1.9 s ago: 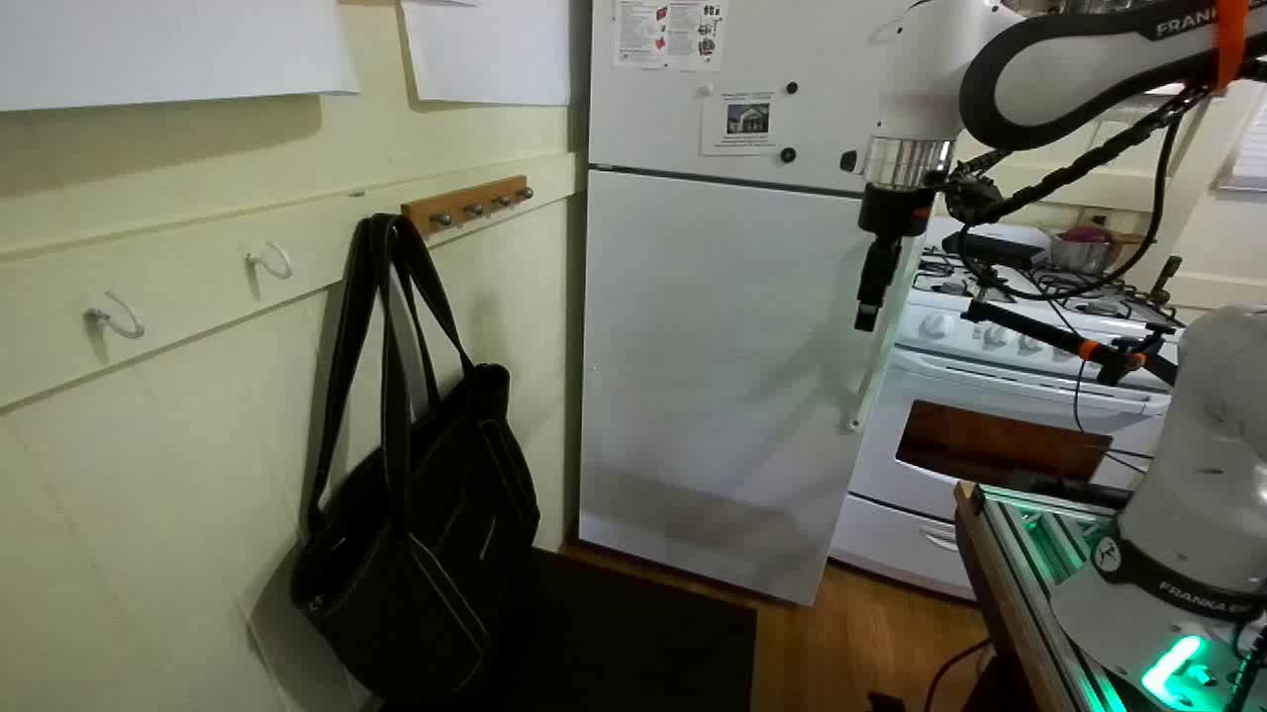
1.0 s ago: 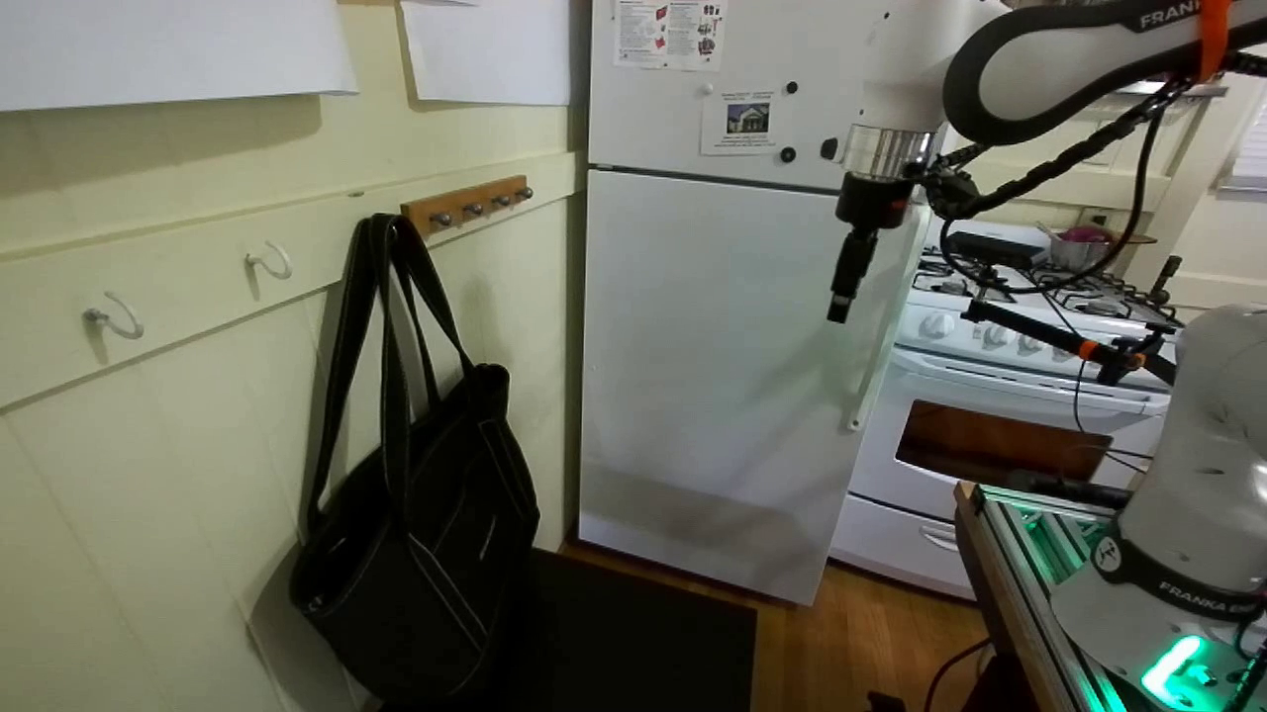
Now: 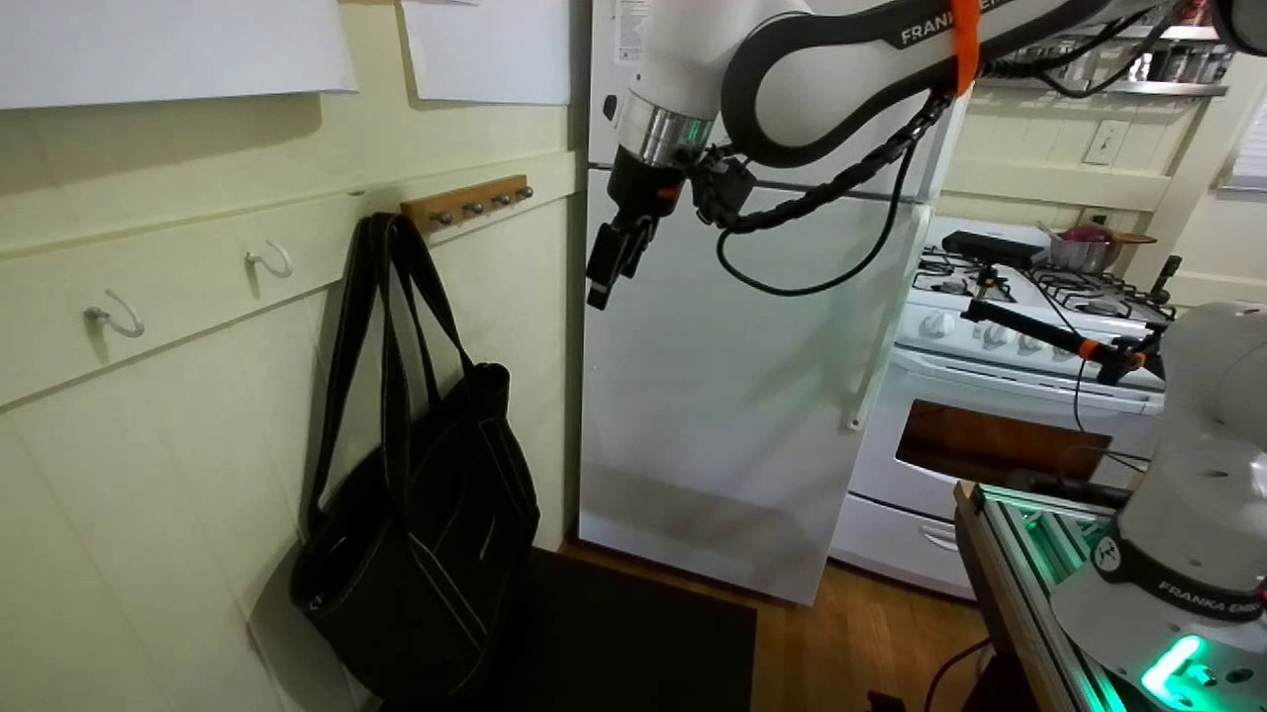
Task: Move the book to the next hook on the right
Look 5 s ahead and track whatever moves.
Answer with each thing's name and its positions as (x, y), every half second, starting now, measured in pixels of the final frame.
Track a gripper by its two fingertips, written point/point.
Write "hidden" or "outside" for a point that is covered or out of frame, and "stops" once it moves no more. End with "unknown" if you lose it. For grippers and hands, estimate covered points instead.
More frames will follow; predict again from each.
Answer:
gripper: (626, 274)/(600, 305) (602, 283)/(570, 314) (584, 285)/(546, 312) (537, 300)/(490, 322) (510, 307)/(449, 328) (491, 320)/(426, 344) (485, 316)/(417, 335) (467, 328)/(395, 349) (443, 333)/(369, 359) (429, 332)/(356, 361) (408, 324)/(333, 351)

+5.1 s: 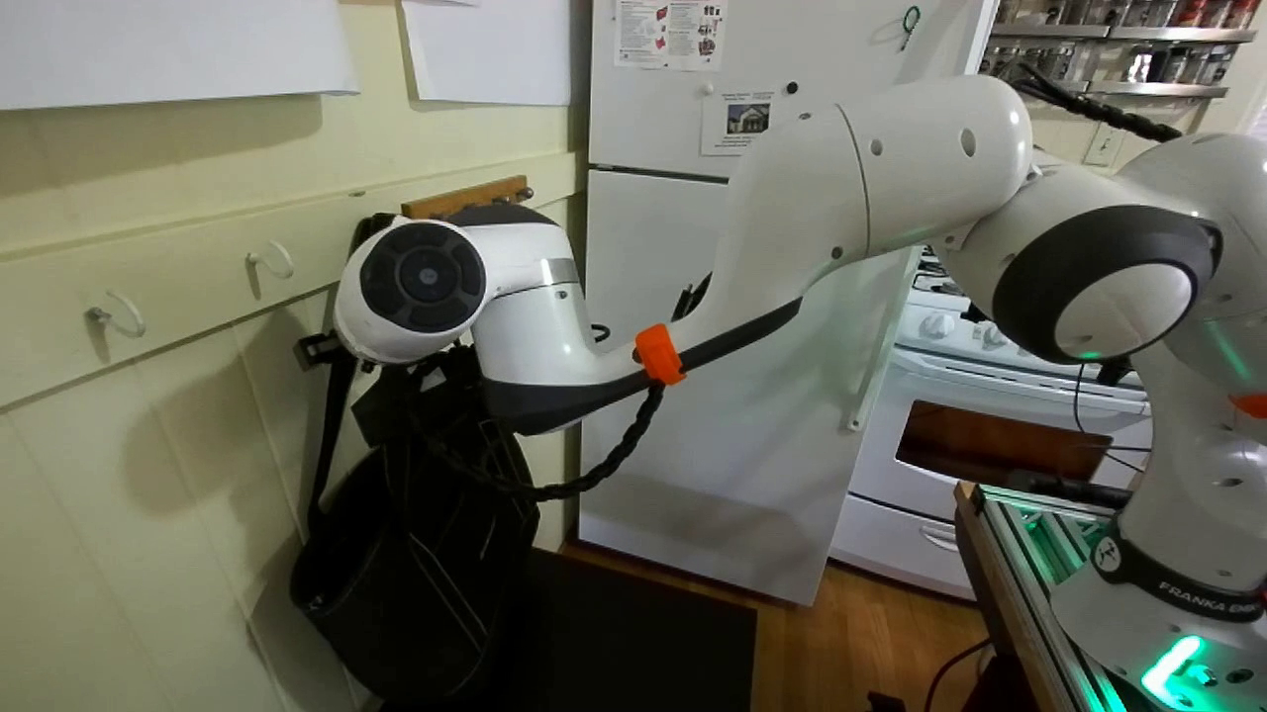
black tote bag: (416, 506) (416, 506) (410, 510) (400, 513) (390, 512) (393, 498) (404, 455) (411, 488) (431, 503) (439, 497) (445, 488)
gripper: (405, 323)/(330, 350) (385, 316)/(309, 340) (352, 322)/(314, 333) (328, 319)/(322, 321) (336, 292)/(330, 293) (365, 251)/(359, 251) (380, 204)/(374, 203) (399, 242)/(392, 241) (426, 252)/(420, 252) (457, 224)/(452, 225) (443, 225)/(438, 226)

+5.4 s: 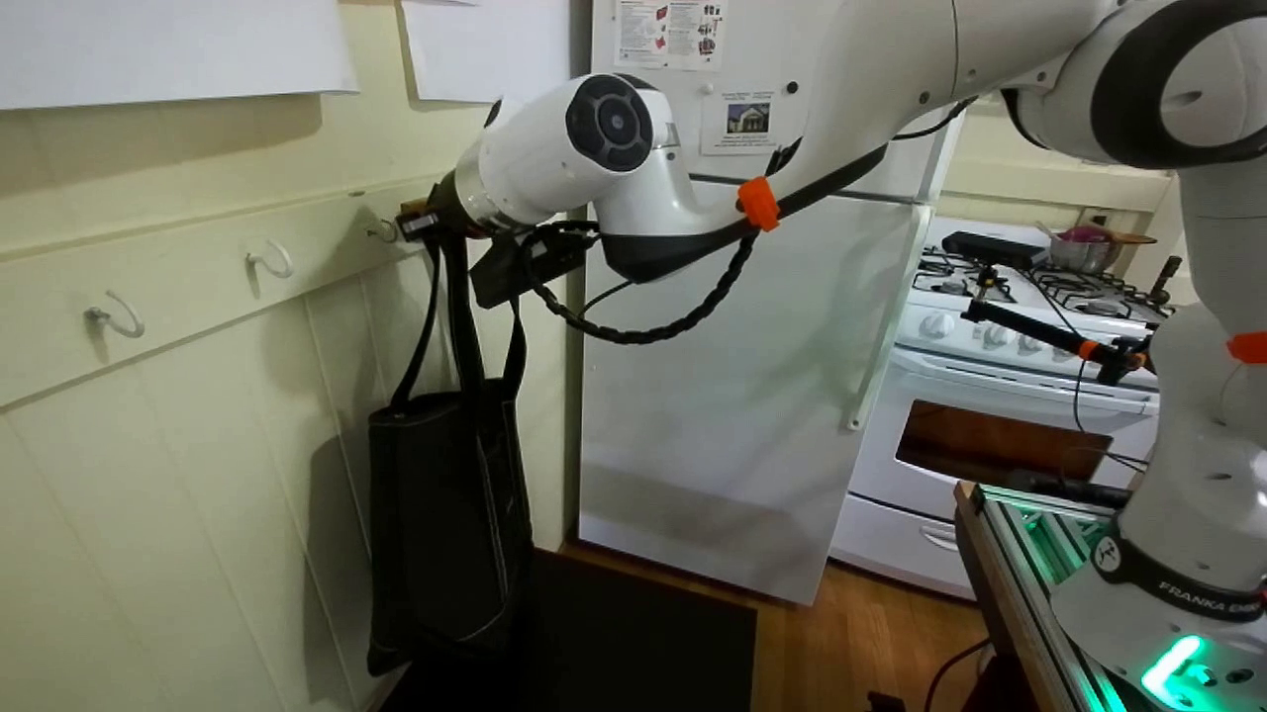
black tote bag: (449, 481) (464, 476) (466, 482) (457, 485) (468, 484) (473, 482) (468, 478) (464, 474) (466, 469) (470, 464) (453, 466)
gripper: (425, 229)/(420, 231) (430, 232)/(425, 234) (423, 242)/(419, 244) (424, 248)/(420, 250) (426, 257)/(423, 258) (437, 258)/(434, 260) (440, 253)/(437, 255) (428, 250)/(425, 253) (431, 237)/(428, 240) (424, 242)/(421, 245) (418, 250)/(415, 253)

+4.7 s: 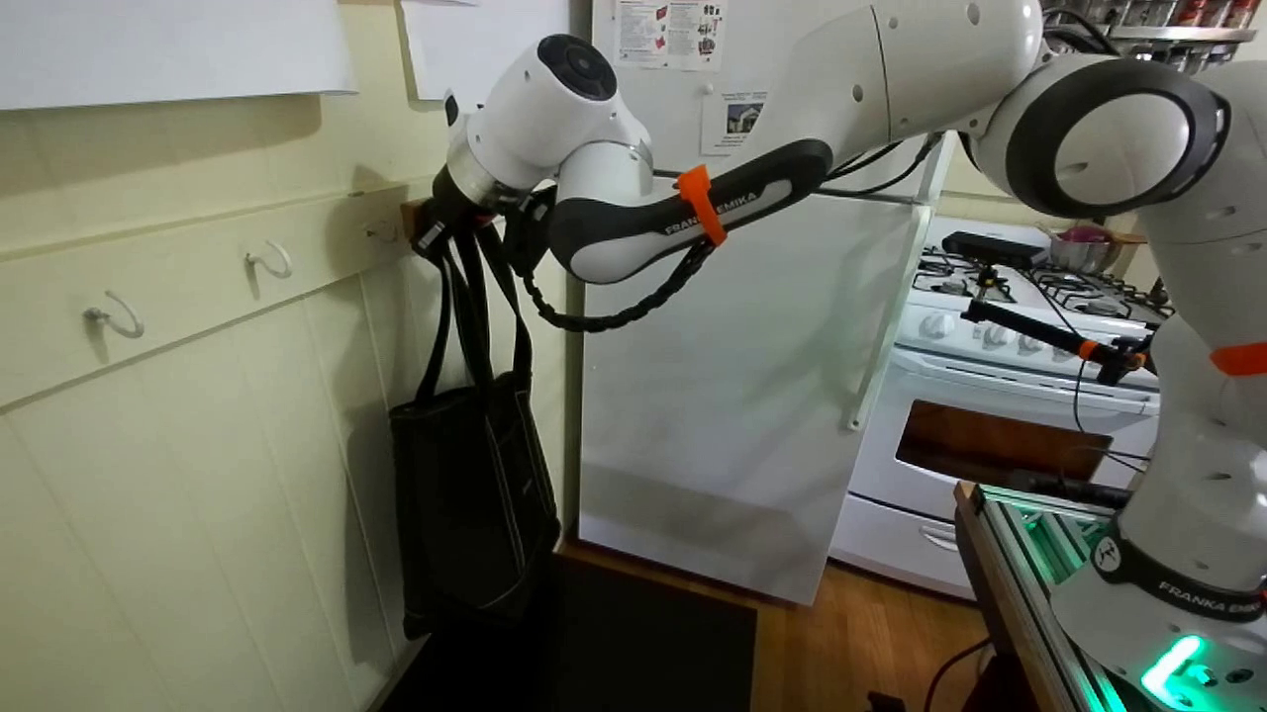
black tote bag: (471, 463) (443, 468) (462, 465) (453, 465) (447, 467) (442, 470) (452, 457) stops
gripper: (422, 246)/(419, 249) (416, 250)/(413, 254) (413, 252)/(411, 255) (413, 252)/(410, 255) (415, 252)/(405, 267) (427, 250)/(401, 287) (444, 246)/(415, 285) (452, 251)/(422, 287) (459, 265)/(427, 299) (479, 279)/(447, 309) (545, 276)/(513, 302)

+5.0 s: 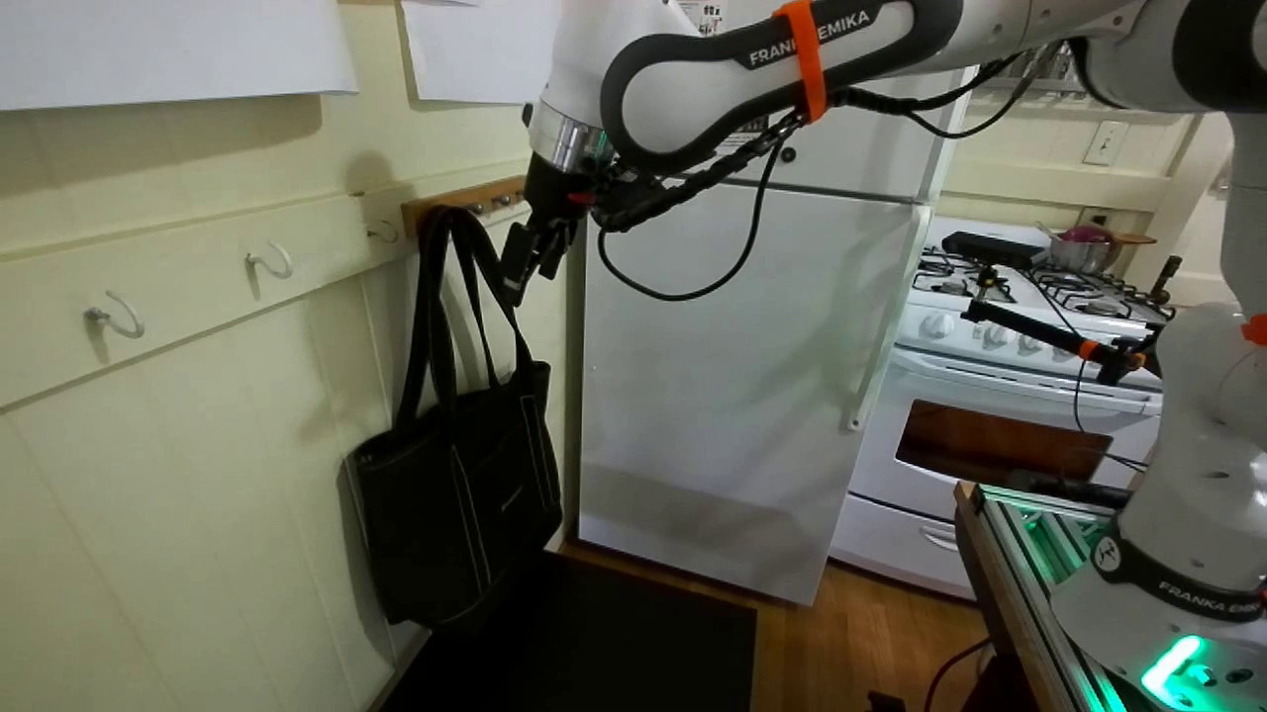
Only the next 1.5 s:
gripper: (545, 276)/(513, 302) (598, 263)/(567, 287) (640, 257)/(605, 278) (642, 257)/(607, 278)

